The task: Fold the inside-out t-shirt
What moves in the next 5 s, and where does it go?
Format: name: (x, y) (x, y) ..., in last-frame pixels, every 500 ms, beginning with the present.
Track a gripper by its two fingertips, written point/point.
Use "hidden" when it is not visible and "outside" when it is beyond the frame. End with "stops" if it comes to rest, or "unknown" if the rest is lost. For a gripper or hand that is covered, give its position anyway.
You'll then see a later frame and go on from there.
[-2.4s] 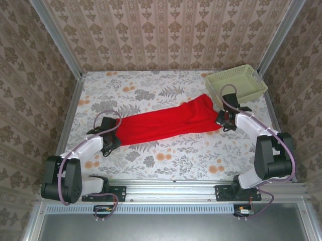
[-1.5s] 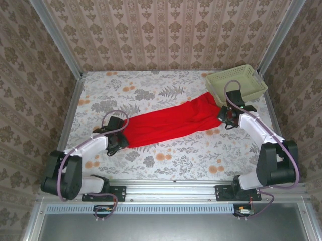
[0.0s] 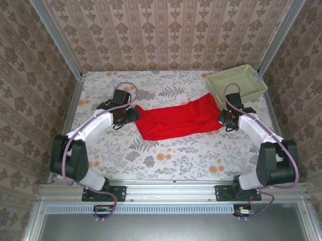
robot's left gripper: (126, 120)/(137, 117) (134, 110)/(143, 106) (135, 108)/(143, 104) (136, 109)/(144, 106) (139, 108)/(146, 105) (137, 111)/(144, 108) (144, 103)/(146, 103) (140, 97)/(140, 97) (122, 115)/(125, 115) (110, 130)/(118, 128) (127, 125)/(131, 122)

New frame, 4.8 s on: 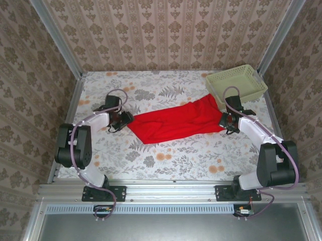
red t-shirt: (180, 122) (180, 122) (180, 122) (180, 123) (182, 124) (183, 125) (183, 126) (184, 128) stops
robot's left gripper: (125, 125)/(132, 121) (124, 128)/(127, 126) (112, 138)/(113, 137) (118, 122)/(122, 119) (121, 124)/(124, 123) (109, 124)/(116, 121) (124, 125)/(129, 124) (115, 137)/(116, 136) (124, 132)/(131, 131) (152, 117)/(167, 122) (162, 131)/(166, 133)
robot's right gripper: (227, 125)/(227, 125) (227, 125)/(228, 125) (229, 126)/(229, 126) (229, 125)/(230, 125) (234, 125)/(234, 126) (235, 125)/(235, 125) stops

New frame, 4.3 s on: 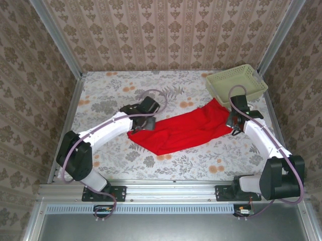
red t-shirt: (185, 129) (185, 129) (185, 130) (178, 135) (178, 135) (178, 133) (179, 133) (181, 134) (188, 131) stops
robot's left gripper: (136, 122)/(149, 124) (161, 127)/(172, 132) (144, 137)/(144, 137) (121, 159)/(128, 156) (124, 144)/(135, 140) (126, 146)/(126, 146) (119, 146)/(129, 142) (136, 140)/(137, 140) (165, 128)/(165, 128) (159, 126)/(172, 130) (168, 132)/(178, 136)

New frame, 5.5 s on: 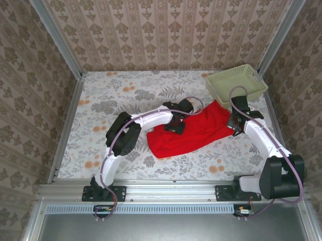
red t-shirt: (190, 131) (191, 130) (192, 130) (184, 130) (181, 130) (182, 131) (182, 133) (182, 134) (180, 131) (178, 127) (177, 126)
robot's left gripper: (172, 129)/(179, 132) (181, 129)/(182, 129) (176, 128)/(176, 128) (133, 121)/(133, 121) (104, 126)/(109, 127) (145, 127)/(151, 128) (119, 137)/(123, 135) (136, 129)/(141, 128) (137, 128)/(140, 127) (126, 119)/(136, 118) (118, 144)/(125, 141)
robot's right gripper: (238, 125)/(239, 126) (238, 125)/(239, 126) (239, 125)/(239, 125) (239, 125)/(239, 125) (239, 125)/(239, 125) (239, 125)/(239, 125) (238, 125)/(238, 125) (236, 125)/(237, 125) (234, 125)/(235, 125) (230, 123)/(231, 124) (231, 123)/(231, 123)

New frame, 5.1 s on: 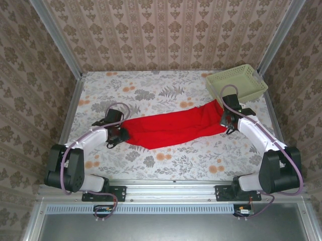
red t-shirt: (177, 127) (177, 127) (176, 129) (175, 131) (175, 130) (176, 129) (179, 128) (180, 128) (180, 131) (176, 134) (176, 135)
robot's left gripper: (120, 140)/(127, 138) (126, 138)/(127, 137) (123, 156)/(124, 156) (123, 155)/(123, 155) (121, 142)/(122, 142) (119, 128)/(119, 128) (117, 139)/(128, 133) (125, 149)/(135, 146) (126, 150)/(126, 150) (113, 159)/(122, 155) (121, 140)/(130, 135)
robot's right gripper: (231, 123)/(231, 123) (231, 123)/(231, 123) (234, 124)/(234, 124) (234, 125)/(235, 125) (234, 123)/(234, 123) (232, 120)/(233, 120) (230, 127)/(236, 129) (231, 127)/(239, 132) (233, 132)/(235, 134) (230, 130)/(240, 136) (208, 124)/(225, 128)

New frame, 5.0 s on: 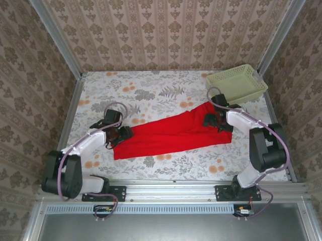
red t-shirt: (176, 135) (175, 134) (170, 134) (164, 134) (158, 134) (157, 134) (169, 133) (181, 133) (177, 136) (167, 138) (157, 141)
robot's left gripper: (121, 140)/(130, 135) (119, 142)/(128, 136) (111, 142)/(118, 134) (107, 142)/(114, 134) (100, 143)/(107, 134) (98, 144)/(105, 135) (105, 144)/(113, 136) (112, 140)/(122, 134) (126, 140)/(137, 136) (126, 143)/(135, 139) (121, 146)/(129, 142)
robot's right gripper: (208, 124)/(225, 128) (208, 123)/(225, 125) (205, 121)/(221, 122) (201, 122)/(217, 125) (196, 122)/(211, 125) (197, 123)/(202, 124) (211, 120)/(212, 120) (222, 122)/(223, 122) (226, 121)/(226, 121) (201, 111)/(201, 111) (152, 117)/(153, 117)

